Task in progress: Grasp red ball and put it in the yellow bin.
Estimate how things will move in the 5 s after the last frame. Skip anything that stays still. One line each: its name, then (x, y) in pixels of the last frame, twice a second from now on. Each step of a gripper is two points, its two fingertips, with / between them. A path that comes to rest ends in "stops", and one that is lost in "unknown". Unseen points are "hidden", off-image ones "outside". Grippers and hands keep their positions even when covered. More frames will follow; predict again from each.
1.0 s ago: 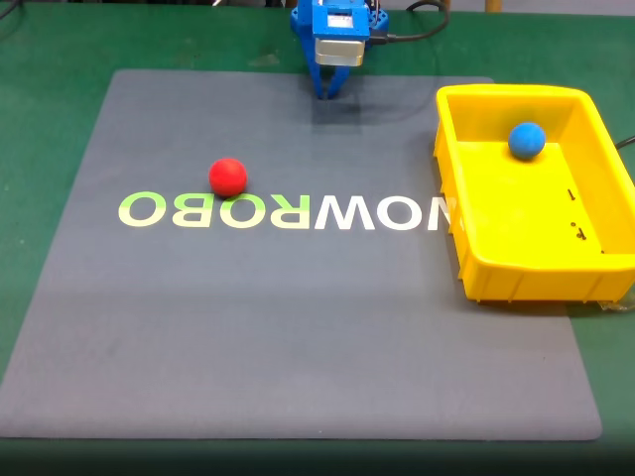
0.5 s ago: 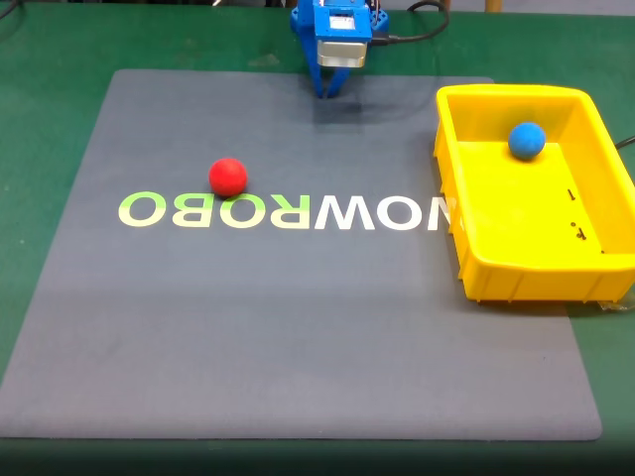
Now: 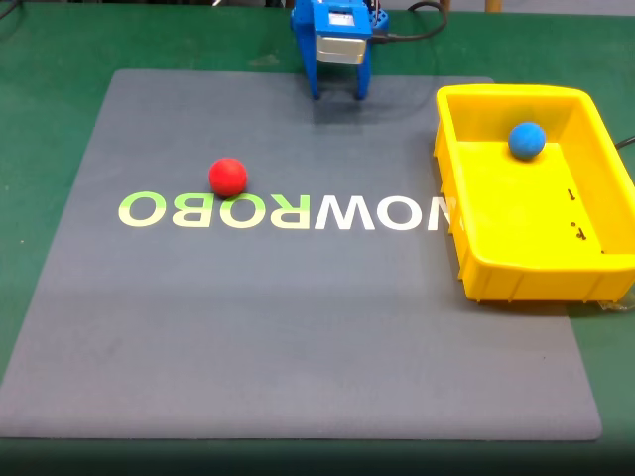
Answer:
red ball: (228, 178) (228, 178) (228, 178) (228, 178) (228, 178) (228, 178) (228, 178) (223, 175) (215, 172) (349, 112) (479, 65)
blue gripper: (316, 98)/(361, 98) (293, 68)/(350, 76) (248, 70)/(307, 85) (213, 95)/(272, 111) (197, 132)/(256, 146) (199, 163)/(257, 178) (206, 182)/(255, 193) (204, 184)/(244, 192) (198, 178)/(233, 187) (330, 127)/(372, 127) (459, 86)/(505, 79)

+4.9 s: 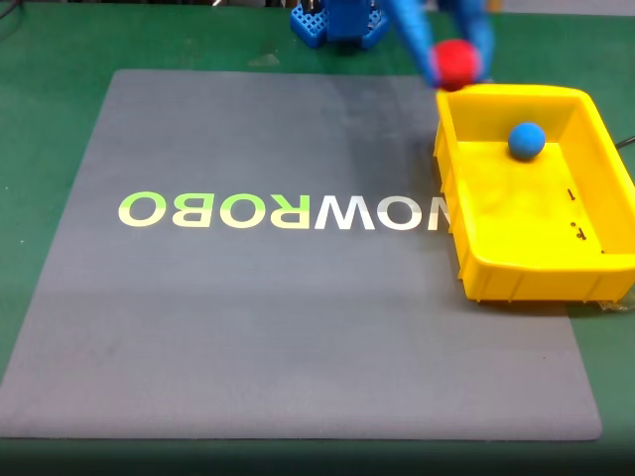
red ball: (455, 64) (573, 68) (546, 176) (556, 185) (566, 194) (575, 203) stops
blue gripper: (435, 85)/(482, 79) (559, 89)/(595, 79) (571, 91)/(626, 74) outside outside outside (338, 73)/(352, 72) (337, 99)/(347, 97) stops

